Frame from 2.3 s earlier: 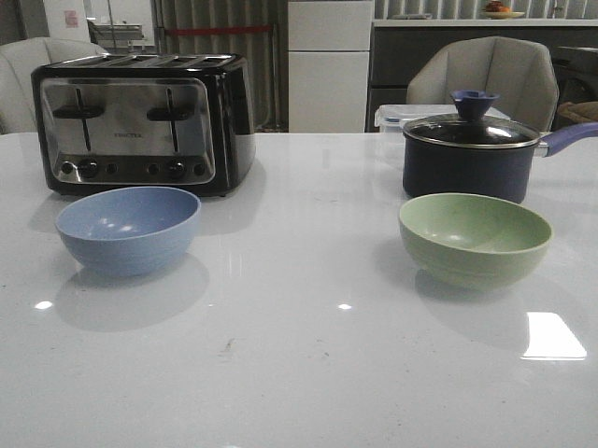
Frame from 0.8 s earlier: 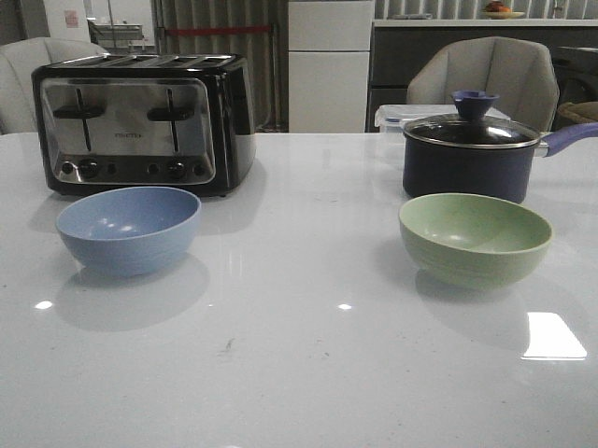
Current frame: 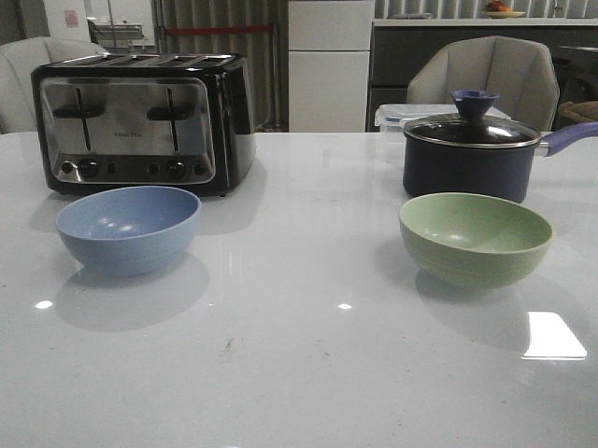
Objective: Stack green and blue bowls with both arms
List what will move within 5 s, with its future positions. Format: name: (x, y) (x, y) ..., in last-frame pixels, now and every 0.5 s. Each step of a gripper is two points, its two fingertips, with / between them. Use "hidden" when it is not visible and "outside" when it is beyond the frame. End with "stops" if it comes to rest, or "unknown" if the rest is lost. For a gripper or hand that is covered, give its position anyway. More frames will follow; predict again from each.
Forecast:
green bowl: (476, 240) (476, 240) (476, 240) (476, 240) (473, 222) (398, 229) (301, 267) (302, 280) (303, 290) stops
robot's left gripper: outside outside outside outside outside outside outside outside outside outside (8, 180)/(65, 182)
robot's right gripper: outside outside (551, 193)/outside (508, 241)/(559, 247) (521, 246)/(541, 249) (425, 195)/(444, 195) (352, 259)/(370, 258) (341, 274)/(388, 270) (357, 164)/(409, 149) (530, 48)/(582, 38) (543, 46)/(594, 37)

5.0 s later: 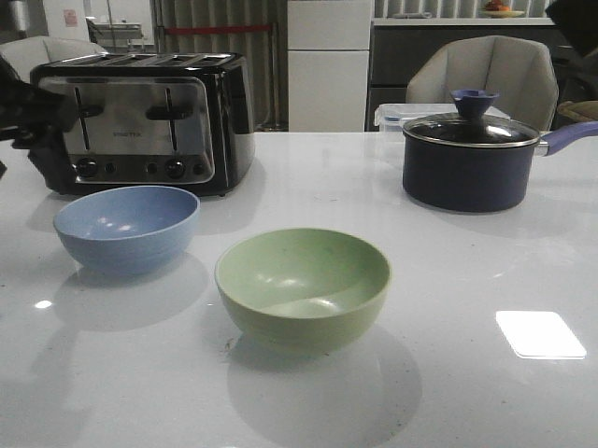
blue bowl: (128, 231) (128, 230) (127, 230) (152, 137) (296, 176) (311, 234) (304, 264) stops
robot's left gripper: (8, 180)/(65, 182) (67, 224)/(100, 224) (76, 216)/(88, 216) (102, 117)/(115, 117) (232, 154)/(245, 154) (251, 215)/(263, 215) (237, 222)/(276, 222) (130, 32)/(174, 35) outside outside outside
robot's right gripper: (543, 46)/(594, 37) (543, 46)/(594, 37) (544, 47)/(595, 37) (544, 47)/(595, 37) (544, 47)/(595, 37) (544, 47)/(595, 37) (545, 47)/(595, 37) outside outside outside outside

